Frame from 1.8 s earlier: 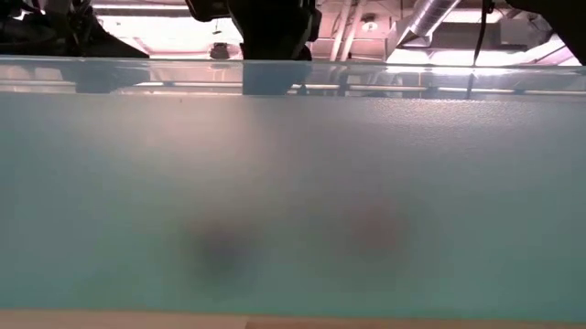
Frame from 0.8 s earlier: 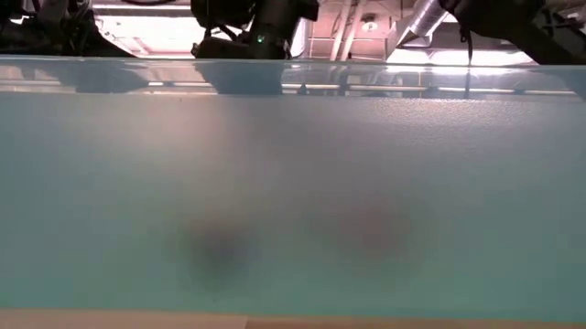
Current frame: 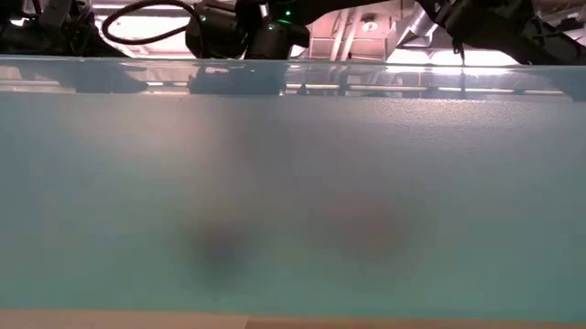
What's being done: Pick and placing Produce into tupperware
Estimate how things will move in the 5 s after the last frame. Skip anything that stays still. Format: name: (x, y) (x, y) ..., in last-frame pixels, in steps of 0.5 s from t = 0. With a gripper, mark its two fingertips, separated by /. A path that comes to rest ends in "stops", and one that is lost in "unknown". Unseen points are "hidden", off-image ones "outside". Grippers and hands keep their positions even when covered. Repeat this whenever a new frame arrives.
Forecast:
left gripper: (145, 69)/(146, 86) (145, 69)/(146, 86) (146, 66)/(146, 83) (148, 61)/(148, 79) (148, 52)/(145, 67) (147, 45)/(143, 61) stops
right gripper: (241, 177)/(265, 177) (240, 176)/(264, 176) (245, 179)/(269, 179) (255, 184)/(278, 184) (258, 186)/(282, 186) (258, 186)/(282, 186) (261, 199)/(285, 199) (264, 210)/(287, 210) (264, 216)/(287, 216) (266, 221)/(287, 221) (269, 221)/(284, 221)

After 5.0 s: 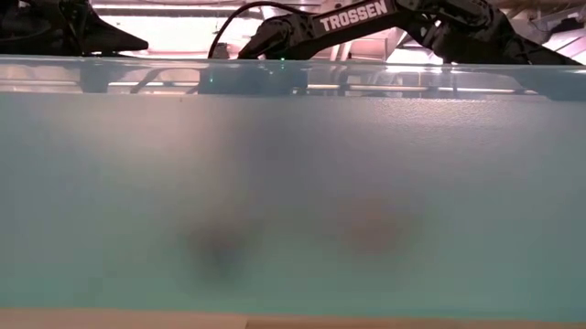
left gripper: (147, 44)/(143, 59) (147, 43)/(145, 59) (147, 43)/(146, 58) (147, 42)/(148, 58) (147, 41)/(149, 58) (147, 46)/(149, 64) (147, 56)/(149, 77) (144, 64)/(147, 84) (144, 66)/(146, 85) (142, 42)/(137, 59) (153, 50)/(139, 62)
right gripper: (269, 221)/(284, 221) (263, 209)/(278, 209) (254, 187)/(268, 187) (264, 161)/(278, 161) (290, 139)/(305, 139) (209, 94)/(232, 96) (197, 92)/(240, 102) (175, 88)/(215, 100) (197, 96)/(215, 99) (207, 29)/(221, 26) outside

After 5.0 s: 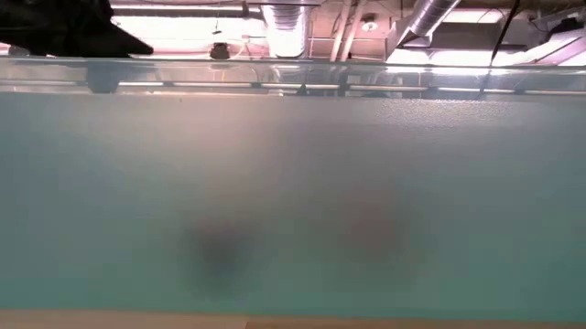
left gripper: (153, 50)/(139, 62) (164, 82)/(138, 91) (162, 112)/(129, 118) (154, 139)/(116, 141) (162, 152)/(118, 152) (165, 157)/(119, 157) (165, 157)/(119, 157) (163, 164)/(122, 164) (160, 168)/(130, 168) (178, 153)/(152, 155) (216, 106)/(191, 120)

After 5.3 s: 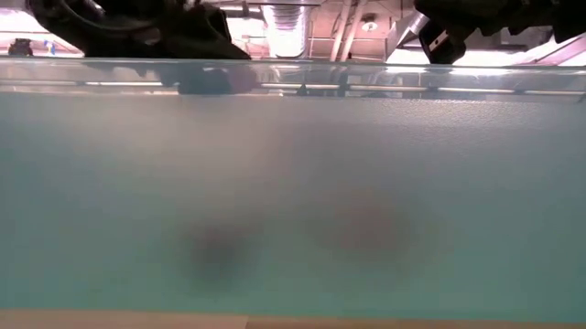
red round fruit: (238, 77) (207, 55) (200, 63) (210, 91) (192, 202) (162, 240) (156, 241) stops
left gripper: (250, 58)/(225, 86) (215, 32)/(195, 69) (210, 39)/(189, 76) (227, 69)/(198, 99) (257, 76)/(224, 101) (209, 89)/(174, 102) (144, 111)/(99, 118) (126, 123)/(76, 127) (122, 133)/(68, 135) (126, 142)/(72, 144) (129, 150)/(76, 151)
right gripper: (415, 5)/(420, 1) (415, 6)/(420, 2) (415, 7)/(420, 2) (415, 8)/(420, 3) (415, 8)/(420, 4) (414, 6)/(420, 1) (404, 3)/(411, 0) (399, 4)/(406, 0) (396, 5)/(403, 1) outside outside

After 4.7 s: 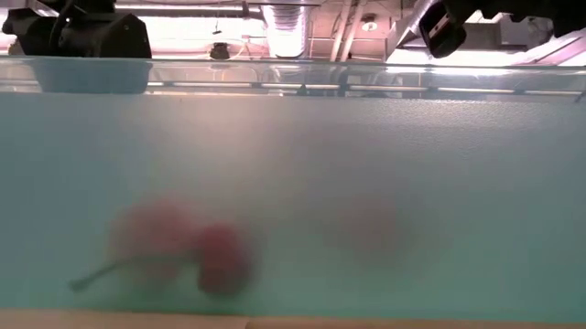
yellow banana: hidden hidden hidden hidden hidden hidden hidden (231, 87) (257, 41) (281, 84) (370, 196)
small reddish fruit: (372, 230) (372, 230) (372, 230) (372, 230) (372, 230) (372, 230) (372, 230) (372, 230) (372, 230) (372, 230) (457, 236)
left gripper: (127, 146)/(73, 148) (131, 152)/(78, 154) (136, 171)/(83, 173) (129, 172)/(97, 173) (126, 173)/(104, 174) (159, 148)/(134, 150) (207, 116)/(175, 118) (261, 82)/(216, 86) (282, 25)/(260, 56) (298, 10)/(270, 55) (282, 36)/(250, 71)

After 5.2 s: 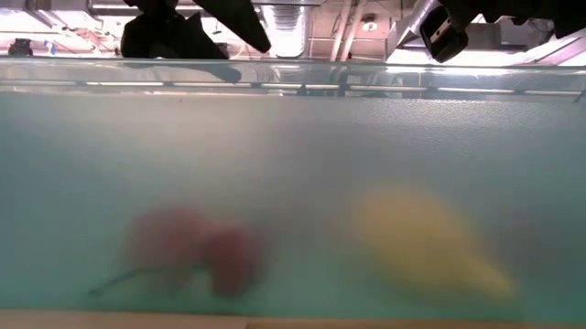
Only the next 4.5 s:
left gripper: (268, 49)/(240, 78) (236, 36)/(219, 48) (225, 24)/(212, 36) (214, 13)/(205, 23) (203, 25)/(193, 34) (192, 71)/(173, 79) (185, 115)/(158, 122) (195, 149)/(159, 154) (200, 173)/(162, 177) (201, 189)/(164, 193)

